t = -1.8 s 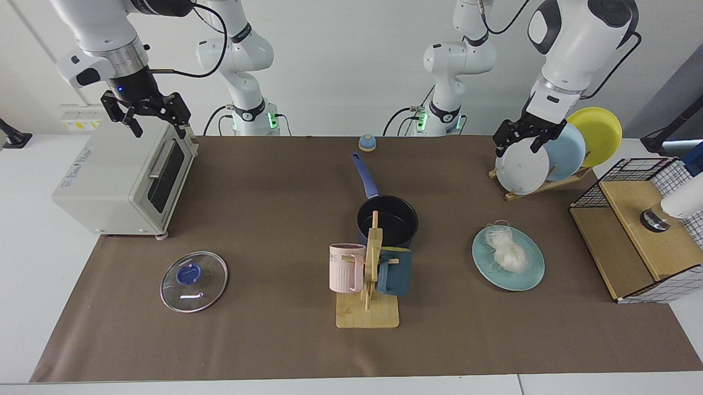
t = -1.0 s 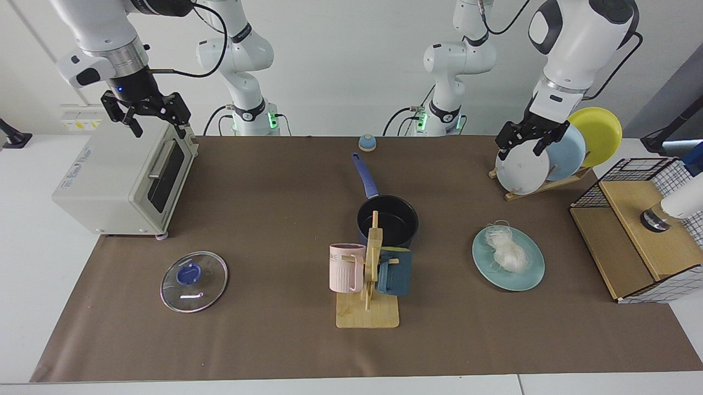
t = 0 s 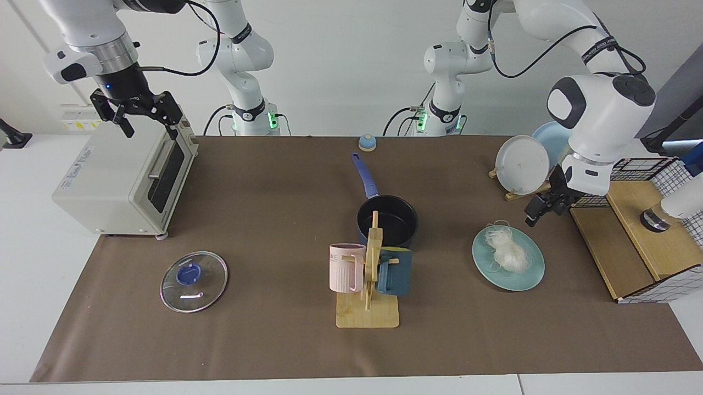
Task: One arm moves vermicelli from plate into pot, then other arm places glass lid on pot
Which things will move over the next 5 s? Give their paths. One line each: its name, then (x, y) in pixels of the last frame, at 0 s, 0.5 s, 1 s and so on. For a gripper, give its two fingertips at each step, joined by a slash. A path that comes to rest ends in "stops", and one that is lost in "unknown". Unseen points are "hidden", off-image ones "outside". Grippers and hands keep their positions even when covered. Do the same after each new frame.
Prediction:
white vermicelli bundle: (506, 249) (506, 249) (506, 249) (508, 250) (512, 242) (494, 224) (439, 204) (396, 205) (391, 216) (390, 224) (390, 228)
glass lid with blue knob: (194, 282) (194, 282) (194, 282) (194, 282) (194, 282) (194, 282) (194, 282) (194, 282) (194, 280) (189, 264) (196, 238)
robot's left gripper: (532, 228)/(555, 216) (518, 256)/(536, 240) (493, 258)/(513, 243) (494, 259)/(516, 246) (499, 260)/(511, 253) (492, 232)/(502, 226) (415, 208)/(427, 203) (385, 208)/(397, 205) (378, 220)/(389, 217) (378, 228)/(389, 224) (382, 229)/(408, 220)
robot's right gripper: (133, 139)/(173, 140) (128, 184)/(168, 187) (141, 243)/(179, 244) (155, 279)/(192, 279) (173, 287)/(208, 284) (179, 286)/(213, 280) (178, 281)/(212, 275) (180, 281)/(206, 276) (187, 278)/(203, 275) (182, 259)/(199, 255) (191, 237)/(208, 233)

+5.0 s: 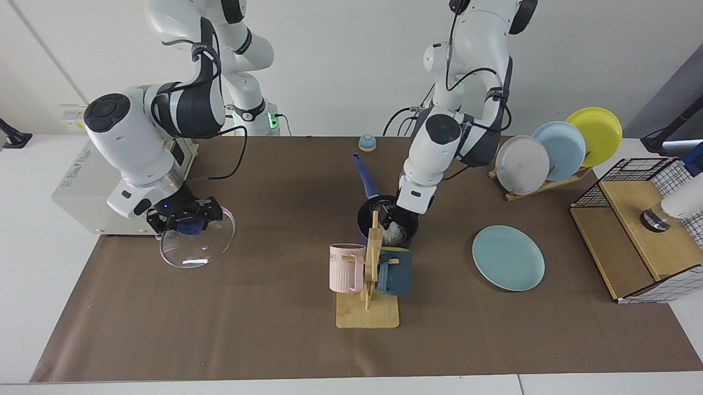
glass lid with blue knob: (197, 236) (220, 224) (274, 208) (324, 191) (351, 182) (375, 195) (387, 216) stops
robot's left gripper: (384, 228)/(411, 219) (444, 202)/(475, 192) (503, 172)/(535, 166) (507, 167)/(539, 163) stops
robot's right gripper: (190, 235)/(208, 232) (211, 222)/(228, 219) (267, 206)/(283, 205) (322, 183)/(338, 184) (359, 182)/(374, 185) (378, 202)/(393, 206) (380, 212)/(394, 216) (383, 217)/(397, 221) (383, 217)/(397, 221) (382, 216)/(396, 220) (375, 214)/(398, 222)

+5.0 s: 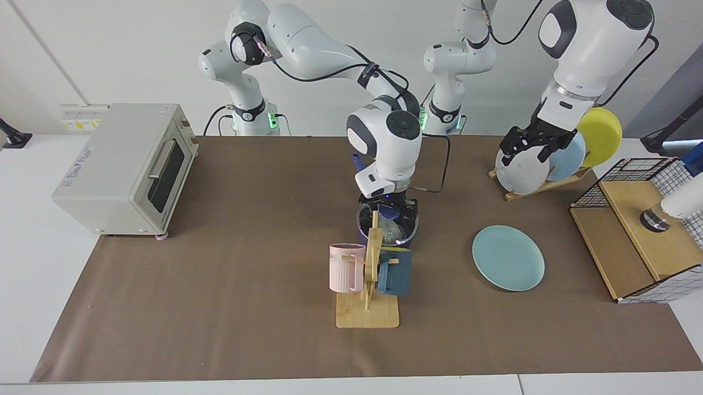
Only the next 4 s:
robot's right gripper: (376, 215)/(397, 222) (373, 212)/(403, 222) (363, 196)/(398, 203) (301, 200)/(338, 204) (201, 214)/(240, 216) (143, 195)/(184, 196) (121, 157)/(160, 160) (125, 141)/(160, 144) (138, 144)/(177, 147)

